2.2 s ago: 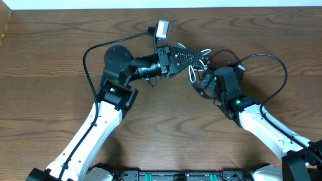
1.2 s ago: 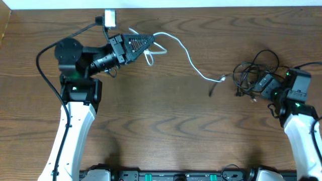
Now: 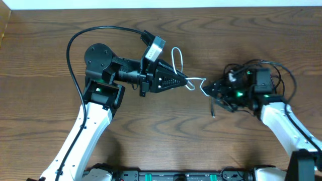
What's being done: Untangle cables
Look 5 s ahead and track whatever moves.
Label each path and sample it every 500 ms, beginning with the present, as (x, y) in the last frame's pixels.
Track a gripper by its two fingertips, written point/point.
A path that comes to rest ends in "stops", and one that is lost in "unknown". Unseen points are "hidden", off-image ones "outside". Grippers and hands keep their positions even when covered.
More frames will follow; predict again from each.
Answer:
white cable: (186, 74) (189, 76) (190, 79) (173, 94) (166, 101) (161, 108) (160, 109) (160, 109) (160, 109) (160, 110) (169, 110)
robot's left gripper: (186, 82)/(185, 83) (187, 79)/(186, 80) (189, 71)/(189, 71) (166, 81)/(170, 79) (141, 94)/(157, 85) (114, 90)/(130, 77) (105, 96)/(120, 82) (101, 99)/(119, 83) stops
robot's right gripper: (203, 89)/(214, 100) (204, 84)/(204, 84) (204, 84)/(204, 84) (193, 89)/(193, 89) (186, 91)/(187, 90) (171, 110)/(182, 103) (164, 106)/(184, 96) (174, 102)/(197, 92) (168, 105)/(188, 96) (167, 110)/(183, 100) (175, 107)/(175, 107)

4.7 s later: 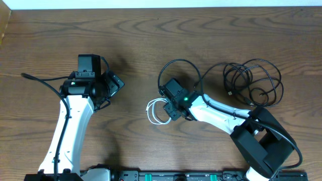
white cable: (160, 111) (175, 109) (209, 92) (209, 95) (209, 99) (210, 100) (249, 76) hidden hidden hidden hidden
robot's right gripper: (169, 110)/(177, 104) (188, 101)/(188, 101) (236, 73)/(236, 73) (212, 96)/(212, 96) (193, 102)/(205, 99) (197, 99)/(197, 99) (222, 74)/(222, 74) outside outside outside outside

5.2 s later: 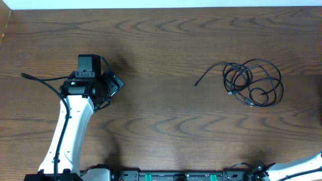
robot's right gripper: outside outside outside outside outside outside outside/(307, 86) outside/(319, 78) (318, 75)/(318, 75) (309, 91)/(309, 91) outside

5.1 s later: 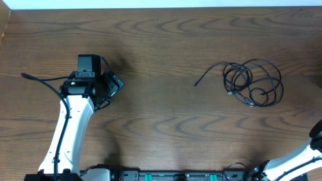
long coiled black cable: (248, 82) (248, 82) (232, 85) (217, 88) (204, 91) (195, 94) (195, 93) (195, 92) (196, 93) (204, 89) (206, 91)
short black cable: (253, 85) (253, 85) (239, 90) (225, 94) (212, 98) (202, 101) (201, 101) (200, 96) (202, 85) (221, 68) (234, 105)
robot's left gripper: (101, 99)/(119, 83) (101, 99)/(119, 83) (101, 99)/(119, 83) (101, 99)/(119, 83) (101, 99)/(119, 83) (101, 99)/(119, 83) (101, 99)/(119, 83) (103, 99)/(121, 83) (138, 88)/(154, 78) (155, 89)/(176, 87) (150, 88)/(172, 85)
robot's right gripper: outside (294, 52)/(314, 69) (236, 70)/(257, 78) (205, 90)/(225, 88) (168, 110)/(184, 99) (205, 80)/(221, 76) (207, 94)/(216, 91) (203, 78)/(203, 78) (204, 74)/(204, 74) (241, 44)/(241, 44) (265, 67)/(272, 69)

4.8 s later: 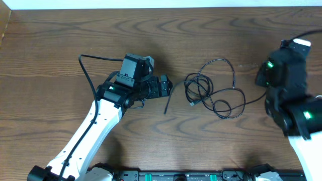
long coiled black cable: (205, 90) (206, 93) (206, 93) (206, 93) (206, 93) (210, 96) (217, 109) stops
short black cable: (232, 100) (237, 114) (238, 117) (238, 117) (238, 117) (240, 117) (245, 120) (247, 121) stops
robot's left gripper: (151, 88)/(173, 85) (147, 88)/(169, 85) (145, 88)/(168, 85) (145, 88)/(168, 85) (145, 88)/(168, 85) (145, 88)/(168, 85) (145, 88)/(168, 85) (145, 87)/(168, 85) (164, 96)/(186, 96) (186, 107)/(206, 117) (192, 105)/(207, 113)
robot's right gripper: (278, 63)/(278, 63) (240, 76)/(253, 79) (216, 72)/(229, 77) (204, 64)/(215, 71) (204, 62)/(205, 62) (193, 49)/(193, 49) (210, 62)/(210, 62) (226, 90)/(252, 98) (252, 99)/(277, 117) (264, 98)/(288, 118) (264, 98)/(288, 118)

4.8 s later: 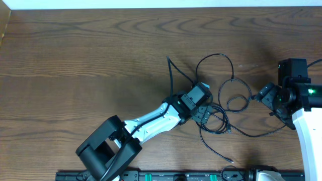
long coiled black cable: (218, 107) (217, 104) (208, 93) (195, 81) (182, 74) (178, 75) (173, 76) (159, 78) (139, 83) (142, 87) (142, 87)
short black cable: (250, 121) (248, 119) (240, 112) (226, 106) (209, 102) (206, 100) (206, 95) (206, 87) (211, 74) (253, 51) (293, 43)
robot's left gripper: (190, 104)/(209, 113) (199, 109)/(209, 113) (198, 106)/(199, 107) (173, 76)/(174, 76) (167, 69)/(168, 68) (167, 70)/(168, 70) (164, 71)/(165, 71) (126, 64)/(127, 63) (117, 80)/(117, 79) (129, 84)/(130, 84) (131, 87)/(132, 86)
robot's right gripper: (264, 98)/(288, 118) (264, 97)/(288, 117) (262, 96)/(286, 116) (242, 87)/(266, 102) (201, 93)/(224, 93) (180, 104)/(196, 96) (189, 102)/(189, 102) (250, 98)/(250, 98) (254, 71)/(254, 71) (297, 23)/(297, 23) (282, 27)/(282, 27)

